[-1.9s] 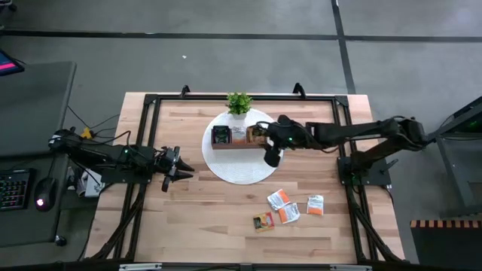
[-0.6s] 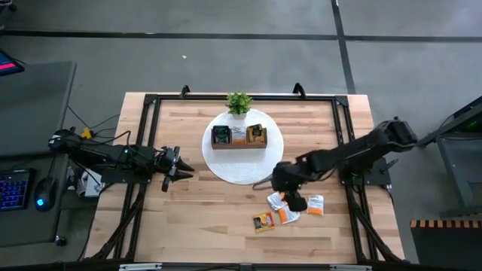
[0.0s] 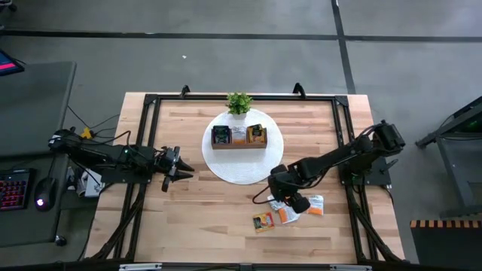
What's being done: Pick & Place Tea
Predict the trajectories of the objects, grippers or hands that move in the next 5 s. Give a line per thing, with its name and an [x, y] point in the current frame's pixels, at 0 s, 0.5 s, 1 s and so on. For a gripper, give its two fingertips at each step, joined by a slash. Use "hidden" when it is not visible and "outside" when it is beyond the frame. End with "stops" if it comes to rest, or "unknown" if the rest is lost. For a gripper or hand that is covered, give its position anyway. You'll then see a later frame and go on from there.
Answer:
white and orange tea packet: [279, 200] [279, 200] [279, 200] [279, 200] [279, 200] [279, 200] [279, 200] [274, 194] [261, 177] [251, 168] [248, 165]
robot's right gripper: [285, 201]/[279, 193] [284, 199]/[278, 190] [284, 200]/[277, 188] [283, 203]/[277, 190] [284, 203]/[277, 191] [285, 205]/[278, 193] [283, 205]/[278, 195] [275, 195]/[275, 194] [260, 180]/[260, 179] [248, 171]/[249, 170] [245, 169]/[246, 168]

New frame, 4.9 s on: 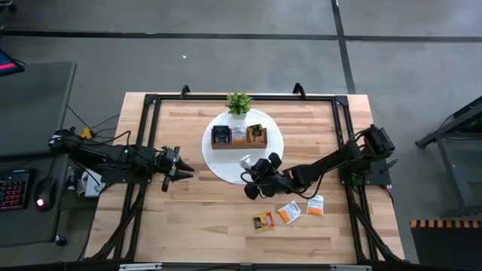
white and orange tea packet: [248, 165] [247, 166] [247, 166] [240, 165] [238, 158] [236, 160] [235, 162] [234, 162] [233, 163] [228, 165] [221, 161]
robot's left gripper: [194, 172]/[193, 177] [194, 171]/[193, 176] [195, 162]/[194, 167] [202, 160]/[202, 165] [216, 160]/[218, 169] [231, 160]/[235, 167] [232, 162]/[237, 167] [233, 164]/[235, 166] [234, 166]/[234, 166] [226, 172]/[226, 172] [218, 162]/[218, 162]
robot's right gripper: [245, 169]/[246, 168] [245, 170]/[246, 169] [245, 171]/[246, 170] [239, 170]/[240, 169] [239, 162]/[239, 161] [237, 164]/[237, 163] [236, 166]/[237, 165] [236, 167]/[236, 165] [235, 170]/[237, 163] [234, 176]/[237, 163] [239, 178]/[240, 166]

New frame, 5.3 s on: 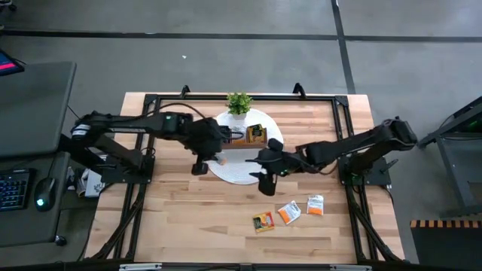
white and orange tea packet: [219, 157] [230, 143] [233, 141] [237, 139] [240, 136] [241, 136] [241, 135] [241, 135] stops
robot's left gripper: [217, 159]/[217, 159] [229, 148]/[229, 148] [233, 136]/[233, 136] [234, 133]/[234, 133] [237, 138]/[237, 138] [237, 136]/[237, 136] [238, 132]/[237, 138] [235, 125]/[236, 134] [243, 121]/[244, 131] stops
robot's right gripper: [249, 174]/[252, 162] [269, 165]/[273, 153] [281, 160]/[286, 148] stops

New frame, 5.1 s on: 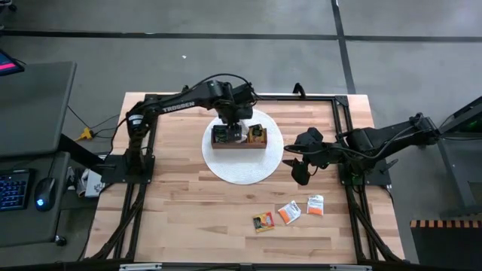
robot's left gripper: [237, 123]/[238, 133] [224, 122]/[225, 132] [206, 109]/[209, 120] [182, 123]/[186, 134] [177, 142]/[180, 151] [175, 144]/[177, 153] stops
robot's right gripper: [283, 162]/[287, 150] [283, 163]/[287, 152] [286, 167]/[290, 155] [300, 184]/[306, 175] [298, 199]/[304, 192] [298, 204]/[304, 198] [293, 209]/[299, 203] [288, 210]/[294, 204] stops

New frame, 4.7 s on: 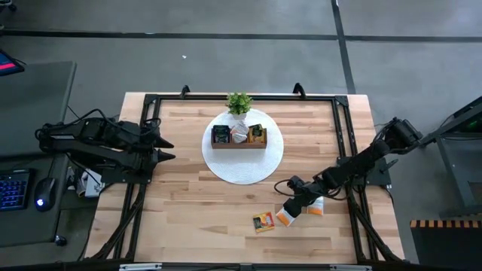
white and orange tea packet: [288, 215] [288, 215] [288, 214] [289, 213] [288, 203] [273, 176] [254, 160] [241, 149] [236, 139] stops
robot's right gripper: [286, 208]/[292, 202] [288, 207]/[293, 203] [291, 205]/[292, 204] [290, 206]/[290, 206] [289, 194]/[289, 194] [274, 165]/[274, 165] [255, 152]/[255, 152] [241, 142]/[241, 142] [236, 131]/[236, 131] [237, 128]/[237, 128] [240, 134]/[240, 134]

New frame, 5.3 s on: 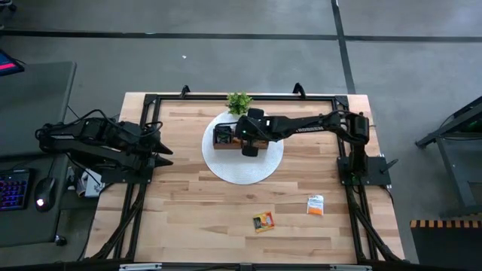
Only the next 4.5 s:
robot's right gripper: [243, 132]/[243, 132] [238, 135]/[238, 135] [240, 133]/[240, 133] [238, 135]/[238, 134] [239, 132]/[240, 124] [242, 126]/[244, 119] [245, 131]/[247, 125] [244, 128]/[245, 122] stops

